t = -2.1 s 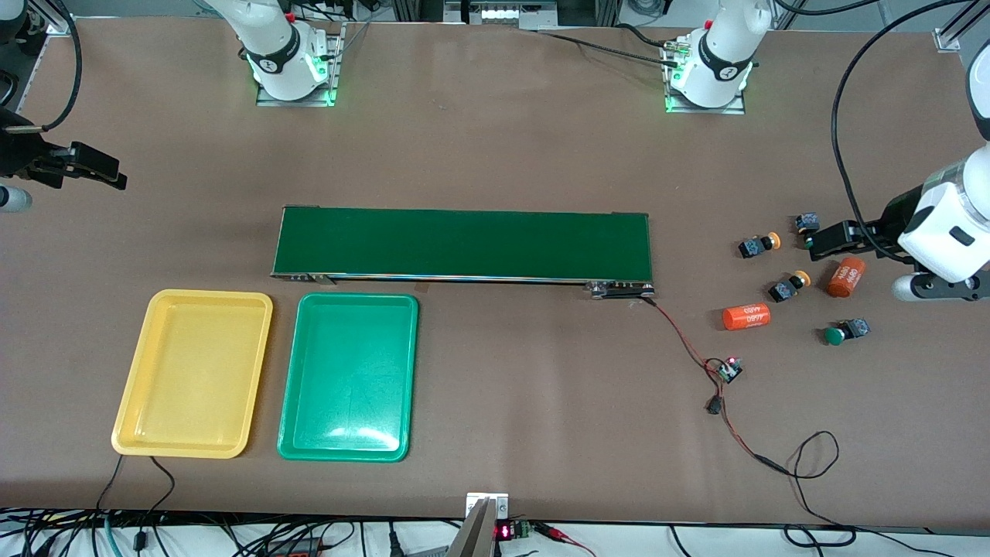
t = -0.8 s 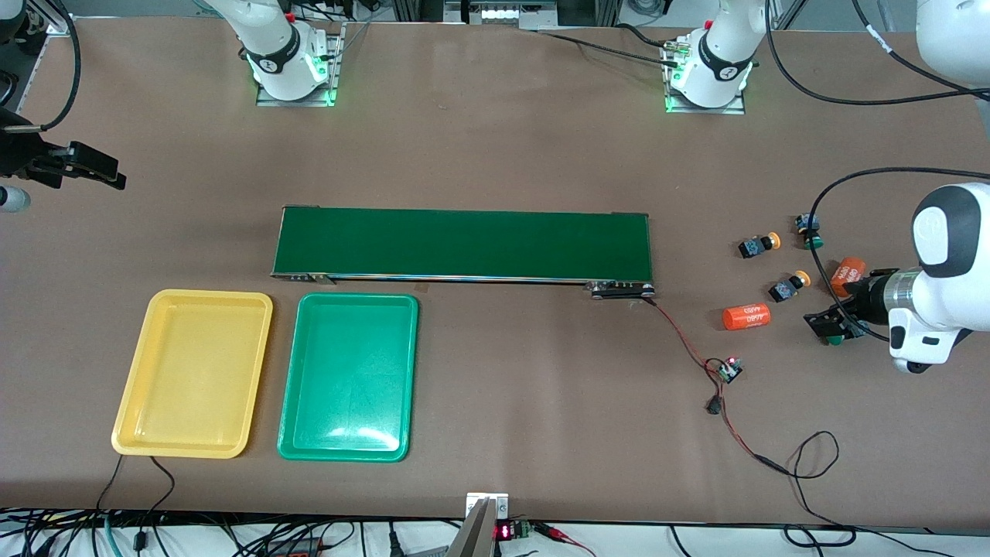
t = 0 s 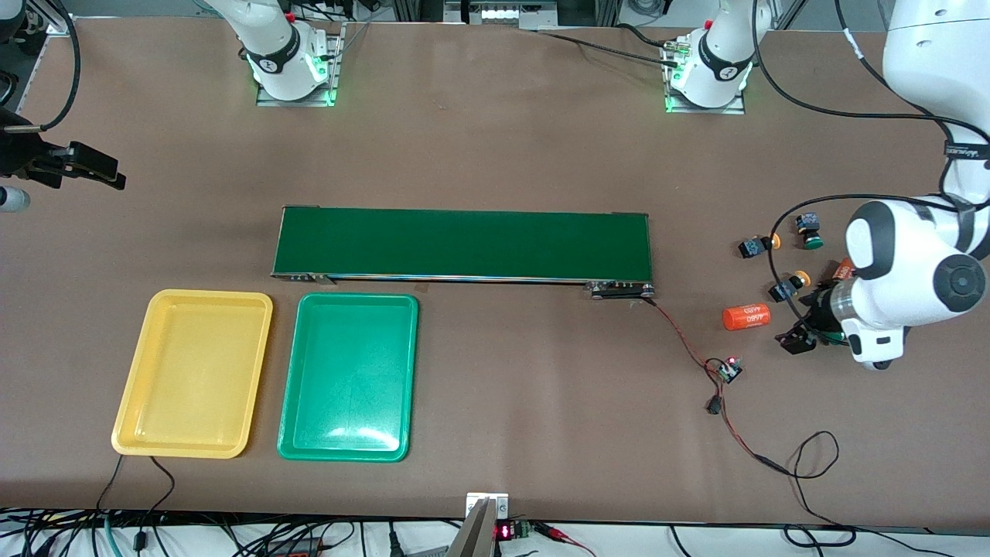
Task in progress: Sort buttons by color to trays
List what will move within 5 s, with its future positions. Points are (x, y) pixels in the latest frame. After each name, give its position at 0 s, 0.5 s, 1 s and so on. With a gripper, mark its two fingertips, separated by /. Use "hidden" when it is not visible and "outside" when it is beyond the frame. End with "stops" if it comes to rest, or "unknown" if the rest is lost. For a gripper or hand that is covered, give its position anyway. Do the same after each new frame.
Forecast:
orange cylinder: (747, 316) (747, 316) (747, 316) (747, 316) (747, 316) (739, 314) (722, 311) (664, 291) (651, 263) (648, 242) (629, 239)
robot's left gripper: (779, 339)/(801, 304) (759, 334)/(773, 297) (764, 331)/(772, 293) (749, 337)/(752, 298) (738, 334)/(740, 308) (753, 338)/(755, 317) (711, 326)/(715, 304) (654, 305)/(658, 282) (645, 275)/(650, 253) (640, 252)/(645, 231) (620, 249)/(626, 229)

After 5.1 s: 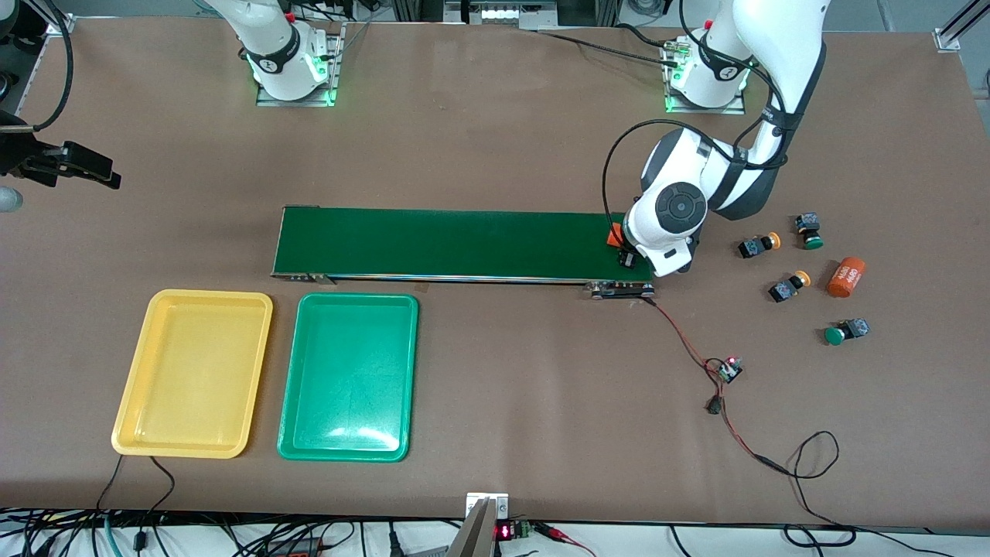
orange cylinder: (626, 238) (622, 246) (615, 246) (608, 246) (601, 245) (595, 243) (587, 243) (580, 243) (573, 243) (566, 243) (559, 242)
robot's left gripper: (620, 250)/(626, 229) (620, 263)/(631, 226) (640, 274)/(658, 236) (725, 286)/(769, 265) (822, 285)/(877, 288) (853, 291)/(903, 310) (812, 306)/(859, 318) (771, 300)/(812, 318) (772, 291)/(809, 314) (762, 279)/(796, 304) (764, 277)/(796, 302)

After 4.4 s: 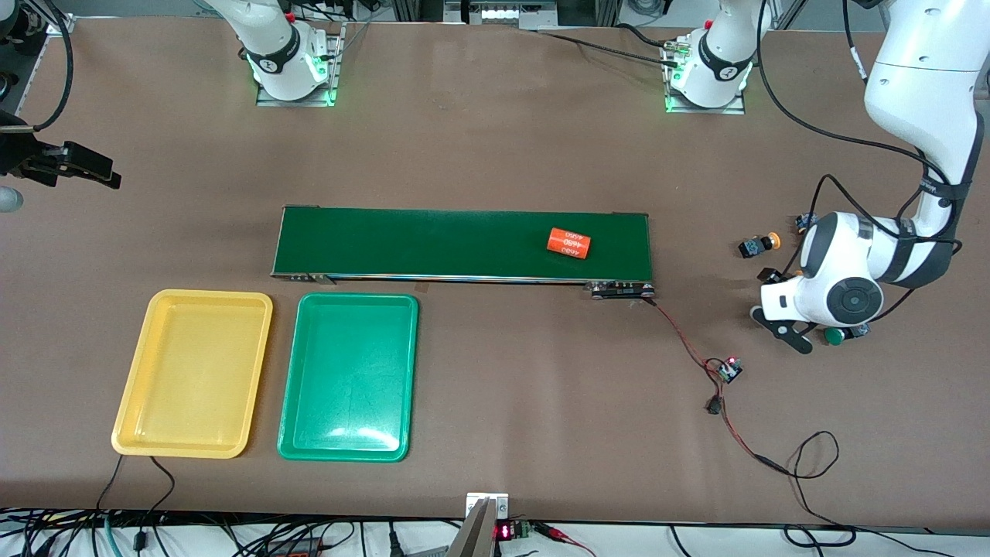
orange cylinder: (568, 243) (561, 242) (554, 242) (546, 241) (539, 241) (533, 241) (525, 241) (517, 241) (510, 241) (502, 241) (495, 240)
yellow push button: hidden hidden hidden hidden hidden (778, 287) (717, 297) (679, 282) (650, 251) (633, 240) (631, 246)
robot's left gripper: (767, 282)/(802, 307) (761, 277)/(793, 302) (768, 278)/(797, 300) (766, 277)/(792, 299) (775, 283)/(790, 294) (778, 297)/(797, 304) (698, 311)/(717, 308) (669, 296)/(688, 293) (639, 256)/(658, 256) (623, 248)/(641, 249) (623, 254)/(642, 255)

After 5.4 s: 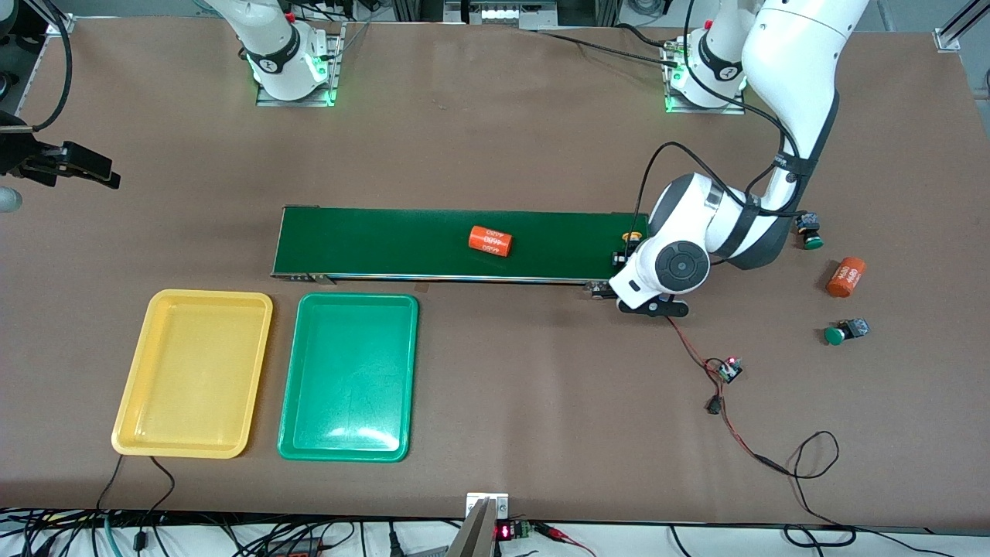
orange cylinder: (489, 240) (483, 240) (475, 240) (469, 240) (461, 240) (453, 240) (447, 240) (440, 240) (433, 240) (425, 238) (417, 238)
yellow push button: (630, 249) (626, 251) (619, 251) (613, 251) (605, 251) (597, 251) (591, 251) (583, 251) (576, 251) (569, 251) (561, 250)
robot's left gripper: (623, 258)/(658, 260) (627, 261)/(671, 263) (673, 264)/(720, 268) (770, 276)/(818, 289) (833, 284)/(881, 306) (856, 302)/(898, 330) (853, 316)/(893, 344) (846, 321)/(883, 348) (845, 324)/(879, 350) (845, 324)/(878, 349) (850, 330)/(869, 344)

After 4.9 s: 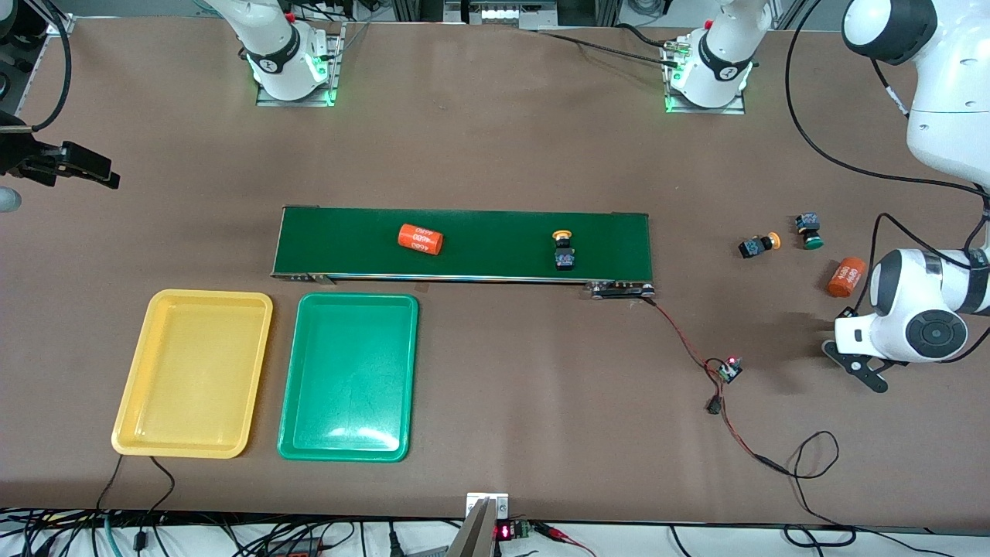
orange cylinder: (419, 238) (411, 238) (404, 238) (397, 238) (389, 238) (381, 238) (373, 238) (365, 238) (358, 237) (350, 237) (343, 237)
yellow push button: (563, 251) (555, 250) (547, 249) (541, 249) (532, 249) (525, 249) (517, 249) (509, 249) (501, 249) (494, 249) (486, 248)
green push button: hidden hidden (834, 330) (763, 324) (708, 304) (672, 277) (634, 268) (628, 263) (624, 259) (618, 258) (612, 260)
robot's left gripper: (846, 326)/(874, 347) (851, 331)/(868, 344) (827, 326)/(847, 335) (746, 327)/(766, 326) (694, 310)/(713, 304) (660, 281)/(680, 274) (624, 272)/(642, 266) (619, 264)/(636, 258) (614, 260)/(636, 254) (611, 266)/(649, 255) (614, 283)/(652, 266)

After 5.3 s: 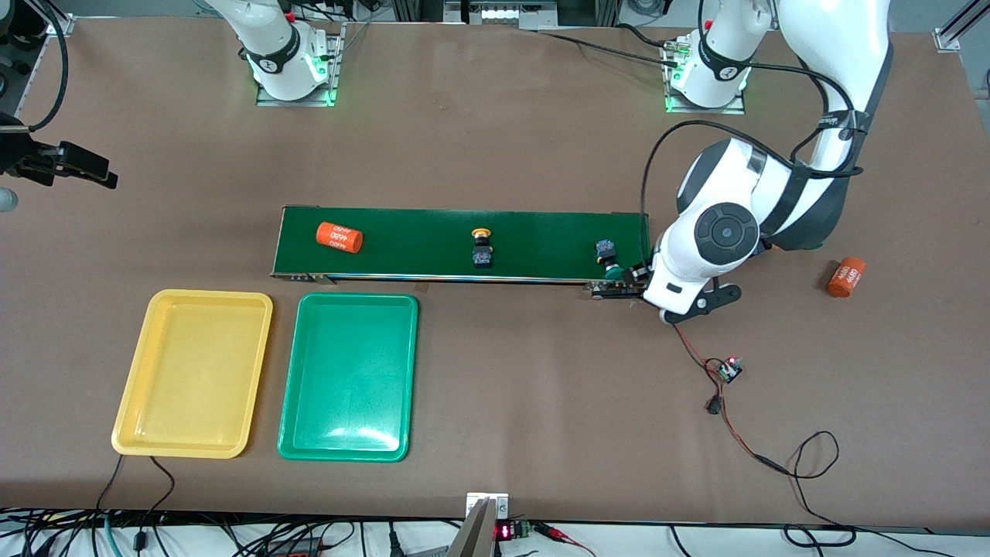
orange cylinder: (339, 237) (331, 237) (323, 237) (316, 237) (308, 237) (302, 237) (294, 237) (286, 237) (277, 237) (264, 235) (246, 232)
yellow push button: (481, 248) (475, 248) (467, 248) (458, 248) (452, 248) (444, 248) (436, 248) (428, 248) (422, 248) (414, 248) (408, 248)
green push button: (608, 260) (600, 258) (594, 258) (585, 258) (577, 258) (570, 258) (562, 257) (555, 257) (547, 257) (540, 257) (535, 257)
robot's left gripper: (635, 274)/(678, 258) (723, 268)/(772, 270) (785, 270)/(831, 286) (822, 274)/(862, 297) (832, 283)/(867, 308) (836, 281)/(871, 307) (836, 278)/(870, 303) (830, 276)/(863, 300) (833, 279)/(855, 295) (834, 282)/(853, 295) (813, 285)/(835, 292)
robot's right gripper: (54, 180)/(113, 183) (54, 180)/(113, 183) (55, 180)/(113, 183) (55, 180)/(114, 183) (56, 180)/(114, 183) (65, 185)/(122, 187) (71, 190)/(128, 191) (72, 190)/(129, 192) (77, 192)/(133, 194) (174, 214)/(227, 206) (241, 234)/(291, 228)

